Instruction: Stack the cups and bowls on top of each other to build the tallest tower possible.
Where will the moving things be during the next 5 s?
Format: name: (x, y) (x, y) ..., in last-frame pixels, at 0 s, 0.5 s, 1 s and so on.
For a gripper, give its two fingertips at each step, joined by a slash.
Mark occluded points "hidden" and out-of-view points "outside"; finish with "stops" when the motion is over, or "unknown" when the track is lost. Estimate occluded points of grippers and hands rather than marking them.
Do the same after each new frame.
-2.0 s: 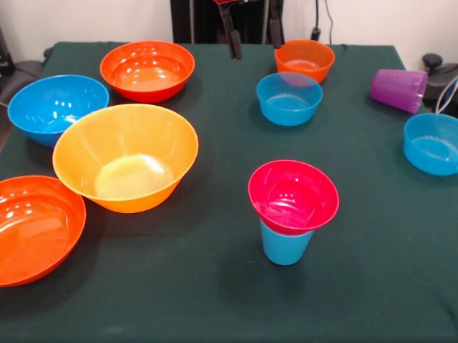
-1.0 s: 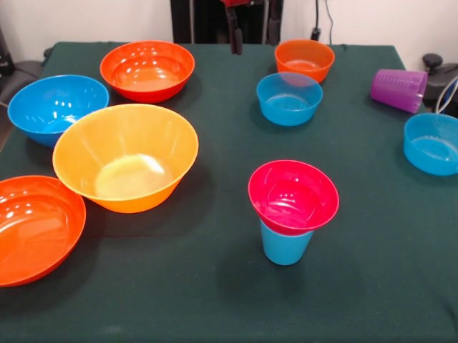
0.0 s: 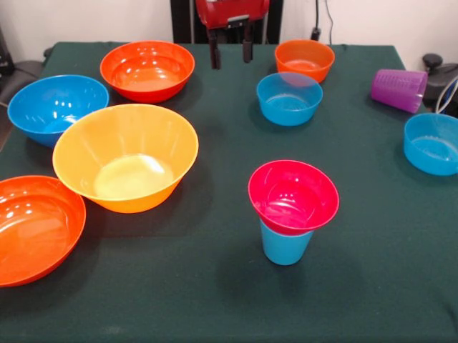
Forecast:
robot gripper: (216, 69)/(248, 61) (222, 71)/(251, 64) (224, 61)/(252, 55) (220, 51)/(247, 45) (223, 49)/(250, 43) (229, 51)/(257, 46) (227, 57)/(256, 52) (227, 69)/(257, 64) (236, 83)/(266, 77) (249, 88)/(279, 82) (249, 91)/(277, 84)

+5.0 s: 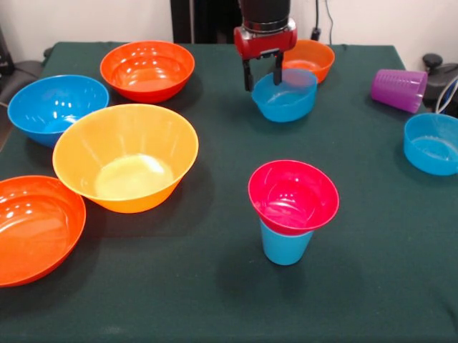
translucent blue bowl: (285, 95) (278, 86) (289, 98) (304, 101) (300, 101) (296, 98) (296, 98) (296, 99) (297, 99) stops
robot gripper: (249, 91)/(277, 84) (248, 96)/(275, 89) (248, 94)/(276, 88) (252, 93)/(280, 88) (252, 98)/(280, 91) (253, 106)/(281, 98) (253, 109)/(281, 102) (253, 109)/(281, 103) (252, 110)/(280, 103) (250, 110)/(279, 105) (255, 112)/(281, 107)

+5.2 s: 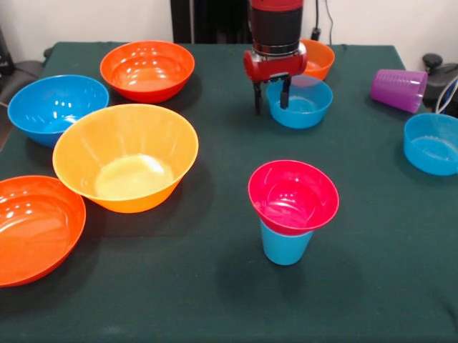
translucent blue bowl: (299, 101) (302, 101) (301, 99) (298, 98) (306, 105) (324, 94) (341, 80) (347, 80) (356, 107) (365, 141) (351, 166)
robot gripper: (258, 114)/(283, 108) (268, 111)/(278, 108) (266, 108)/(276, 105) (263, 105)/(274, 101) (268, 111)/(279, 107) (282, 102)/(294, 98) (296, 91)/(309, 86) (296, 94)/(310, 89) (296, 125)/(313, 119) (301, 161)/(319, 155) (287, 184)/(305, 179)

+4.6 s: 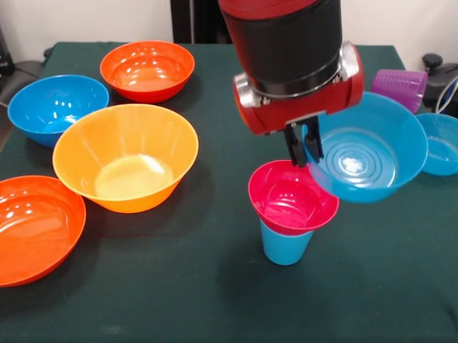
translucent blue bowl: (364, 146) (348, 171) (318, 162) (296, 157) (294, 160) (292, 174) (285, 175) (285, 168) (292, 162) (298, 164) (305, 164)
pink bowl: (293, 197) (293, 197) (293, 197) (293, 197) (293, 197) (293, 197) (291, 195) (288, 188) (293, 182) (298, 183) (303, 186)
robot gripper: (300, 166)/(318, 159) (284, 189)/(301, 184) (255, 179)/(273, 174) (235, 172)/(252, 168) (233, 175)/(250, 171) (234, 189)/(251, 185) (230, 187)/(246, 184) (232, 180)/(248, 176) (241, 174)/(256, 170) (246, 176)/(261, 172) (253, 176)/(268, 172)

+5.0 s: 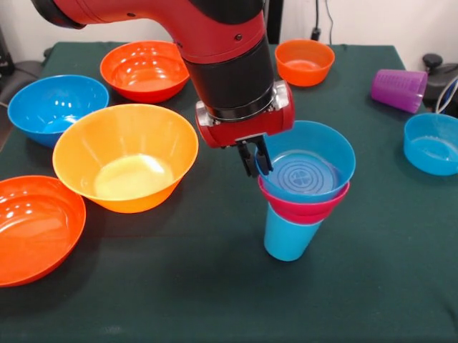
translucent blue bowl: (305, 164) (312, 165) (310, 168) (301, 181) (296, 187) (294, 185) (291, 181) stops
pink bowl: (303, 186) (308, 189) (307, 189) (298, 199) (295, 203) (294, 201) (290, 196) stops
robot gripper: (253, 176)/(268, 172) (260, 177)/(275, 174) (258, 182)/(273, 178) (247, 196)/(264, 192) (243, 203)/(259, 199) (241, 202)/(257, 197) (239, 198)/(255, 194) (238, 197)/(254, 194) (227, 198)/(259, 191) (221, 198)/(263, 190) (218, 196)/(265, 187)

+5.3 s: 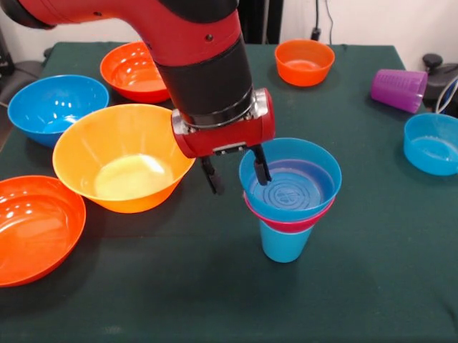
robot gripper: (218, 193)/(266, 184) (216, 162)/(266, 151) (218, 112)/(266, 100) (221, 59)/(265, 49) (229, 43)/(267, 36) (225, 41)/(257, 34) (177, 34)/(209, 29) (123, 19)/(155, 17) outside (121, 1)/(150, 0) (123, 4)/(151, 1)

